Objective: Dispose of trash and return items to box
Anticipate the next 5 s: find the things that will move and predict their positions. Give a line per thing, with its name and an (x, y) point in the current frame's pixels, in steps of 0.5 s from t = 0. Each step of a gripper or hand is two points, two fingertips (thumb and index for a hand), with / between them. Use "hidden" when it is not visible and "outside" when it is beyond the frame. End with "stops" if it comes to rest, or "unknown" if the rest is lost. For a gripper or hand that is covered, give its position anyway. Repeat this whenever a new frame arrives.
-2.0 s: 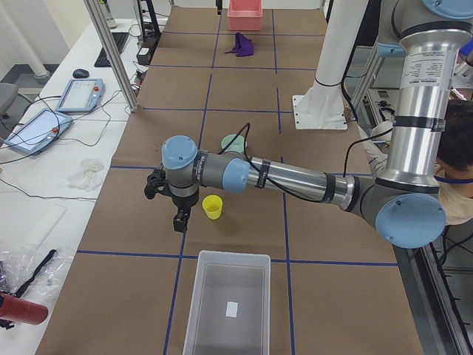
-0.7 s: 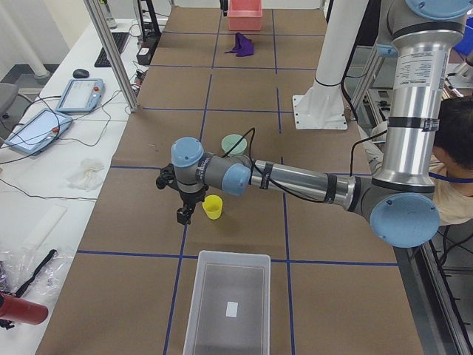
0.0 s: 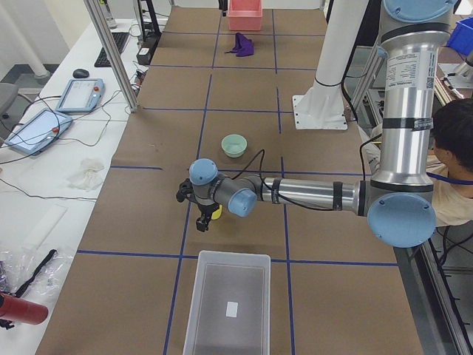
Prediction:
yellow cup: (213, 208) (213, 209) (213, 208) (210, 196) (206, 185) (194, 193) (181, 203) (196, 238) (221, 282) (228, 282) (230, 274)
hand on the left: outside outside outside outside outside outside (374, 129)/(370, 126) (385, 129)/(382, 122) (401, 128)/(400, 118) (398, 128)/(395, 120) (391, 129)/(386, 123)
hand on the right: outside outside outside outside outside outside outside outside (397, 146)/(392, 150) (398, 140)/(393, 143) (400, 133)/(394, 136)
robot's left gripper: (206, 228)/(216, 209) (202, 224)/(212, 205) (203, 224)/(213, 206) (209, 215)/(213, 206) (202, 191)/(203, 190) (183, 173)/(184, 172) (172, 196)/(172, 195) (181, 261)/(182, 260) (216, 297)/(216, 296) (223, 292)/(223, 291) (225, 282)/(226, 280)
robot's right gripper: (224, 17)/(221, 11) (224, 18)/(221, 12) (224, 18)/(221, 12) (224, 18)/(221, 12) (223, 20)/(220, 15) (221, 25)/(220, 20) (224, 30)/(224, 25) (234, 34)/(236, 29) (237, 36)/(240, 30) stops

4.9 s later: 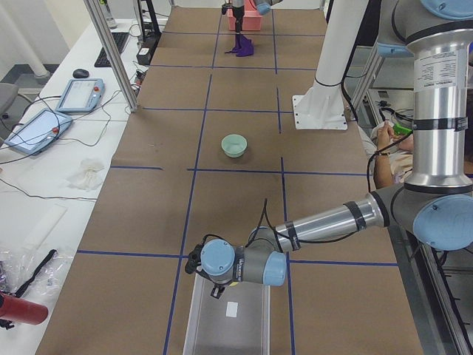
pale green bowl: (234, 145) (234, 145) (234, 145) (234, 145) (234, 145) (234, 145) (234, 145) (234, 145) (234, 145) (228, 136) (222, 125)
purple cloth: (242, 46) (242, 46) (241, 45) (238, 43) (237, 22) (240, 12) (245, 9) (248, 7) (246, 10) stops
hand on the left: (391, 129)/(386, 123) outside outside outside (426, 149)/(424, 142) (425, 148)/(423, 141) (423, 146)/(420, 139) (421, 145)/(418, 137) stops
hand on the right: (400, 134)/(394, 136) (402, 130)/(395, 133) (403, 127)/(396, 131) outside (405, 123)/(395, 128) (405, 120)/(395, 125) (405, 115)/(395, 120) (404, 111)/(394, 115) (401, 108)/(391, 113) (398, 109)/(388, 113) (396, 109)/(385, 114)
robot's left gripper: (225, 282)/(226, 281) (215, 277)/(223, 261) (198, 233)/(206, 215) (204, 182)/(209, 164) (219, 156)/(220, 140) (227, 156)/(228, 140) (236, 159)/(237, 143) (236, 159)/(237, 144) (232, 160)/(234, 147) (232, 151)/(233, 149) (222, 134)/(222, 134)
robot's right gripper: (239, 39)/(241, 33) (239, 41)/(241, 34) (238, 41)/(239, 39) (234, 34)/(234, 34) (233, 9)/(233, 9) outside outside outside outside outside outside

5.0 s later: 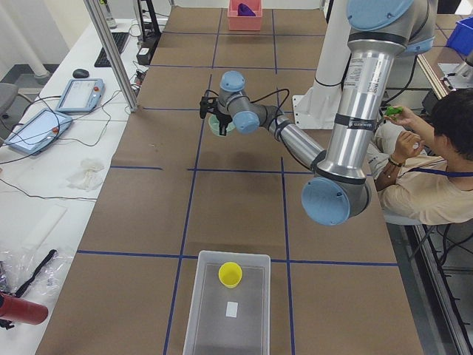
pale green bowl: (222, 124) (209, 153) (204, 226) (207, 284) (215, 308) (223, 332) (224, 337) stops
hand on the left: (420, 141)/(417, 134) outside (399, 129)/(395, 122) (398, 131)/(393, 125) (396, 136)/(389, 130) (394, 140)/(385, 134) outside outside outside outside outside
hand on the right: (395, 109)/(385, 114) outside (403, 121)/(398, 122) (402, 126)/(397, 128) (402, 136)/(396, 140) (401, 146)/(396, 151) outside outside outside outside outside
robot's left gripper: (220, 133)/(220, 133) (201, 157)/(201, 157) (191, 237)/(191, 236) (205, 316)/(205, 315) (220, 345)/(221, 344) (201, 317)/(208, 297) (191, 230)/(199, 209) (195, 199)/(203, 179) (207, 205)/(214, 183) (211, 222)/(219, 199) (211, 221)/(219, 198)
robot's right gripper: outside (225, 4)/outside (226, 7)/(226, 1) (225, 8)/(226, 3) (225, 9)/(226, 4) (224, 9)/(224, 4) (222, 9)/(222, 3) (226, 12)/(226, 6) stops

